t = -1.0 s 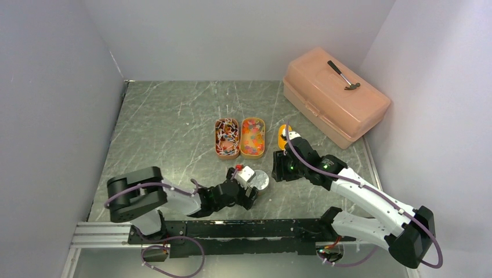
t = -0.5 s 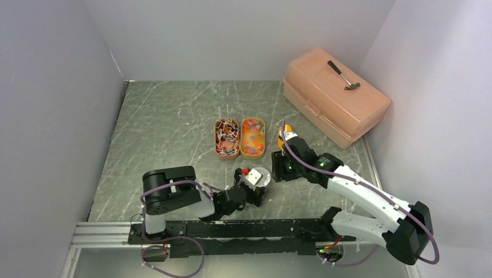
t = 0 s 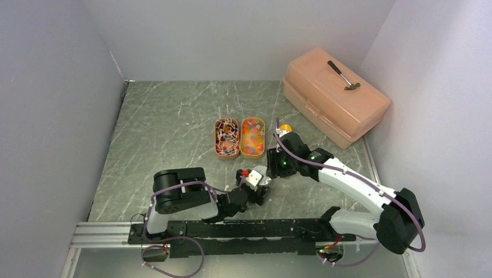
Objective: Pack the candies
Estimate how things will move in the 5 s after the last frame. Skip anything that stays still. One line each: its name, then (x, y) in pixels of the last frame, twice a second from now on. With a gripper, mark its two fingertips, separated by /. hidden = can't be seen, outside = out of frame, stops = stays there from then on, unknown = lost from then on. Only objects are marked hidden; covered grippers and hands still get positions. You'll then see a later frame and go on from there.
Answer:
robot's right gripper: (267, 173)/(278, 171) (265, 166)/(271, 165) (267, 168)/(270, 167) (271, 177)/(271, 177) (269, 173)/(271, 172) (259, 175)/(260, 175) (257, 178)/(257, 178) (264, 164)/(269, 163) (265, 168)/(270, 167) (268, 167)/(270, 167) (272, 183)/(273, 183)

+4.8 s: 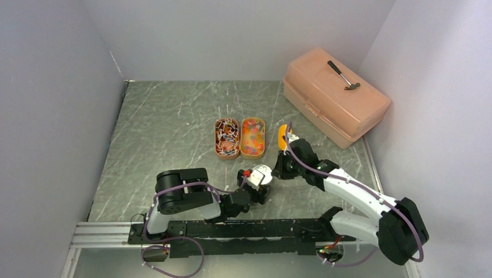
robot's left gripper: (254, 176)/(269, 186) (254, 175)/(270, 185) (254, 175)/(270, 185) (254, 175)/(270, 185) (255, 176)/(270, 186) (255, 176)/(270, 187) (255, 175)/(271, 184) (253, 174)/(270, 185) (243, 182)/(260, 195) (223, 185)/(242, 196) (203, 156)/(224, 159)
robot's right gripper: (272, 174)/(273, 174) (276, 182)/(280, 182) (267, 166)/(273, 165) (264, 163)/(268, 163) (268, 167)/(269, 166) (273, 175)/(275, 175) (276, 192)/(277, 192) (277, 173)/(280, 172) (279, 172)/(285, 171) (275, 159)/(290, 157) (281, 146)/(304, 145)

